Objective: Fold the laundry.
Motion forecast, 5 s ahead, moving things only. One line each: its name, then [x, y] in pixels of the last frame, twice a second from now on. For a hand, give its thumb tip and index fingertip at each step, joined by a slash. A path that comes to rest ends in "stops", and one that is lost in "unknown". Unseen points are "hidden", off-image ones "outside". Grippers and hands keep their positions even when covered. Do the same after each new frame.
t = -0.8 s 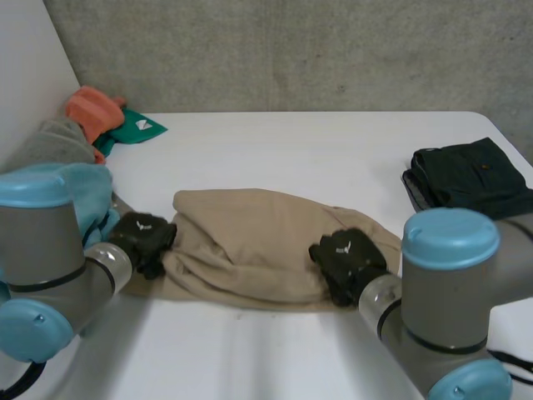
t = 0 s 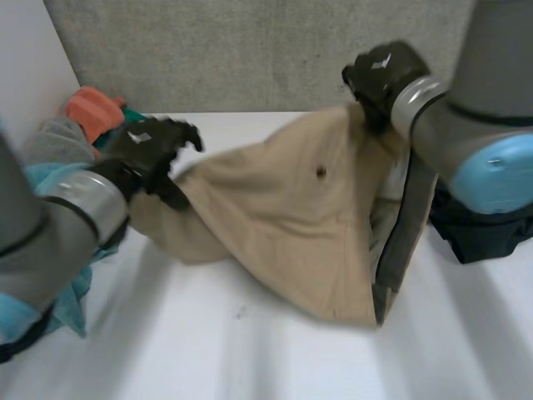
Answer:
khaki shorts: [291, 212] [291, 226] [290, 239] [283, 195] [276, 137] [286, 179] [296, 229] [296, 238] [295, 237] [294, 227] [311, 262]
left robot hand: [184, 205]/[201, 149] [181, 228]/[194, 181] [177, 250]/[187, 214] [136, 163]/[147, 135] [83, 36]/[98, 12] outside [178, 139]/[188, 54] [209, 272]/[227, 201] [210, 351]/[227, 302] [207, 314]/[222, 273] [160, 336]/[194, 281]
right robot hand: [372, 127]/[348, 83] [357, 193]/[334, 145] [342, 259]/[320, 206] [370, 193]/[350, 144] [419, 60]/[405, 23] [429, 35]/[420, 7] [382, 141]/[369, 67] [399, 245]/[370, 186] [409, 283]/[379, 243] [413, 276]/[385, 244] [465, 317]/[425, 283]

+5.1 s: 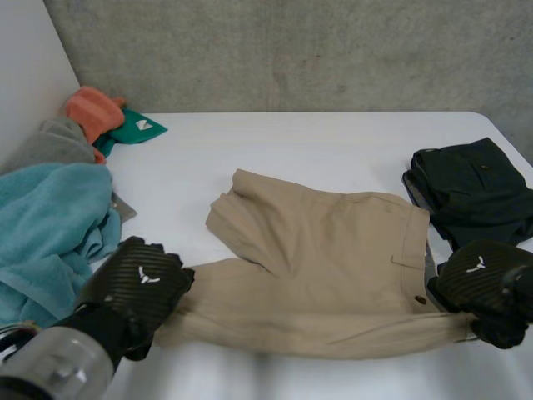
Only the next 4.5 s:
khaki shorts: [315, 271] [315, 250] [315, 230] stops
stack of dark folded clothes: [473, 197] [473, 197] [473, 197] [473, 197] [473, 197] [473, 193] [471, 184] [470, 174] [464, 169] [466, 174]
left robot hand: [148, 343]/[187, 284] [185, 263]/[214, 199] [222, 182]/[241, 114] [218, 211]/[237, 134] [210, 246]/[230, 164] [210, 248]/[229, 167] [210, 250]/[229, 169] [210, 251]/[228, 171] [211, 252]/[229, 172] [209, 250]/[227, 167]
right robot hand: [477, 328]/[435, 293] [447, 261]/[425, 218] [416, 194]/[415, 142] [440, 230]/[425, 176] [464, 257]/[437, 205] [469, 234]/[446, 187] [475, 212]/[458, 171] [482, 191]/[469, 156] [474, 173]/[461, 130] [475, 219]/[444, 167]

